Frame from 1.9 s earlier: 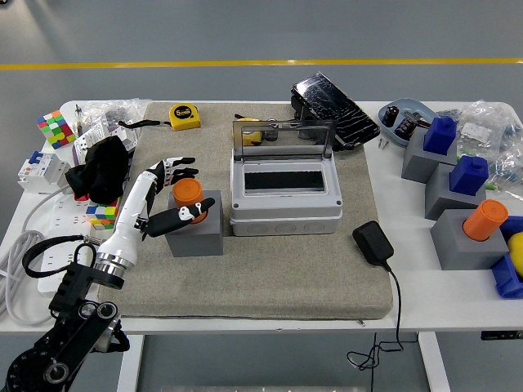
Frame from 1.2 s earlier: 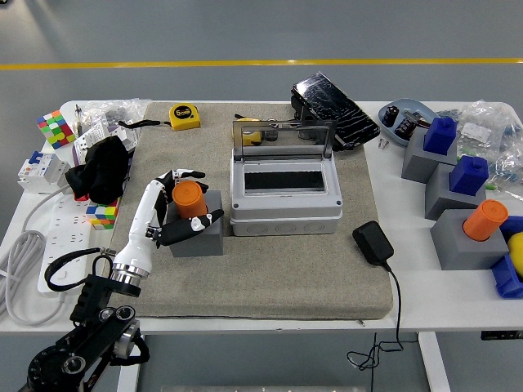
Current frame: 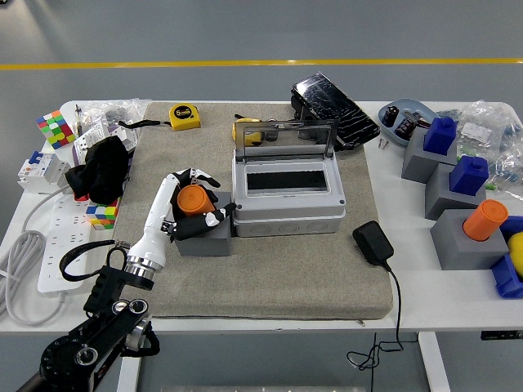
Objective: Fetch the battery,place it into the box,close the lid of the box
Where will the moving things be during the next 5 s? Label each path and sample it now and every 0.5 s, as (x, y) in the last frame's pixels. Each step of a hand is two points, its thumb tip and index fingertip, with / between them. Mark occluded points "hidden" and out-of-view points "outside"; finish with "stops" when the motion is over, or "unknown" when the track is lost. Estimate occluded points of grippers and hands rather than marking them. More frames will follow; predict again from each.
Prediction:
orange cylindrical battery: (196, 205) (196, 202) (213, 186) (245, 175) (285, 175) (296, 175) (278, 178) (258, 184) (257, 183) (266, 183) (282, 182)
white and black robot hand: (235, 206)/(219, 185) (232, 199)/(221, 186) (245, 192)/(242, 173) (277, 189)/(276, 164) (318, 194)/(316, 160) (322, 200)/(326, 157) (322, 204)/(329, 156) (332, 203)/(338, 150) (307, 202)/(309, 151) (277, 214)/(274, 168) (306, 222)/(305, 177)
human hand on the left: outside outside outside outside outside outside outside (46, 86)/(44, 93) (73, 71)/(72, 77) (115, 58)/(115, 64) (112, 62)/(112, 69)
human hand on the right: outside outside outside outside outside outside outside (167, 23)/(177, 30) (240, 86)/(256, 99) (267, 134)/(281, 149) (265, 135)/(280, 149)

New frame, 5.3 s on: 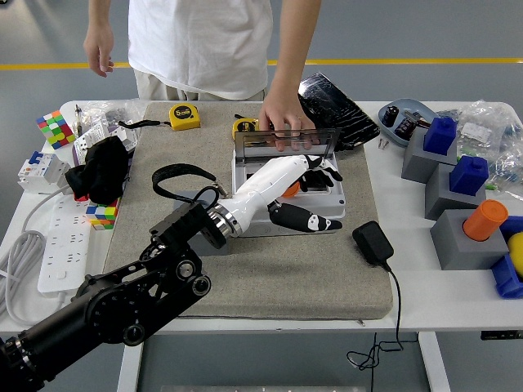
orange cylindrical battery: (287, 181) (286, 181) (289, 182) (304, 183) (300, 183) (301, 187) stops
transparent hinged box lid: (286, 144) (286, 144) (286, 144) (286, 144) (286, 144) (286, 144) (287, 147) (288, 161) (288, 175) stops
white and black robot hand: (341, 225)/(341, 179) (324, 216)/(324, 170) (290, 208)/(287, 165) (326, 225)/(325, 182) (341, 206)/(339, 163) (317, 165)/(311, 121) (308, 175)/(303, 128) (312, 200)/(308, 154) (305, 203)/(298, 158) (271, 166)/(259, 127) (206, 145)/(190, 115)
human hand on the left: (105, 69)/(104, 76) (101, 69)/(101, 75) (104, 69)/(104, 76) (103, 70)/(103, 78) (103, 71)/(103, 79) (106, 74)/(105, 81) (106, 75)/(105, 82) (105, 67)/(105, 73) (76, 41)/(76, 46) (33, 20)/(31, 24) outside
human hand on the right: (264, 135)/(280, 149) (263, 135)/(280, 149) (262, 135)/(280, 149) (261, 135)/(280, 149) (261, 135)/(280, 149) (262, 134)/(279, 149) (263, 133)/(279, 148) (263, 133)/(278, 148) (212, 112)/(225, 123) (135, 79)/(145, 86) outside

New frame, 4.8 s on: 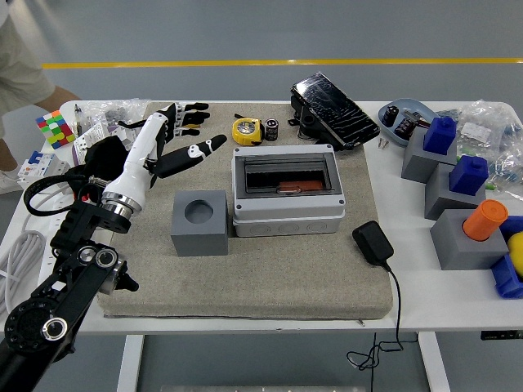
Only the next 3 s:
white and black robot hand: (225, 138)/(208, 106) (179, 154)/(163, 129) (156, 156)/(139, 134) (157, 161)/(141, 139) (159, 160)/(143, 138) (157, 159)/(141, 138) (150, 155)/(133, 134)

